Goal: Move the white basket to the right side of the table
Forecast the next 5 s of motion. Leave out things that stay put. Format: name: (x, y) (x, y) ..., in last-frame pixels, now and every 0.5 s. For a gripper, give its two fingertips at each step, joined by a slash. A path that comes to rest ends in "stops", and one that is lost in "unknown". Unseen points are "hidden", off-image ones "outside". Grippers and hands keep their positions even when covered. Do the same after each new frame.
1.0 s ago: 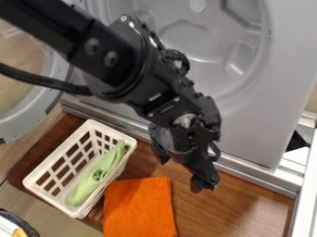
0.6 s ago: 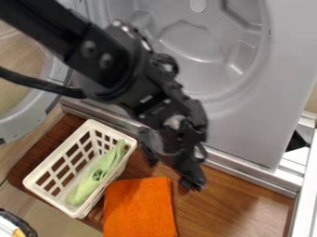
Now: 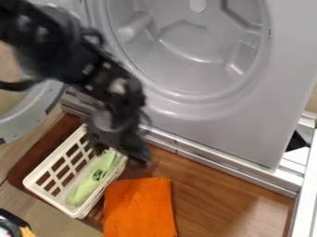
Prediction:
white plastic basket: (81, 169) (81, 169) (81, 169) (81, 169) (86, 164) (96, 154) (110, 143) (175, 158) (232, 189) (257, 202) (262, 205)
green cloth: (98, 174) (98, 174) (98, 174) (98, 174) (103, 169) (114, 160) (127, 150) (191, 163) (246, 199) (271, 213) (277, 214)
black robot gripper: (99, 153)/(133, 167) (58, 150)/(91, 163) (39, 156)/(71, 170) (32, 170)/(63, 183) (52, 174)/(60, 180) (61, 164)/(68, 169) (73, 154)/(79, 159) (134, 166)/(140, 171) (185, 200)/(193, 206) (203, 211)/(219, 222) (199, 207)/(226, 224)

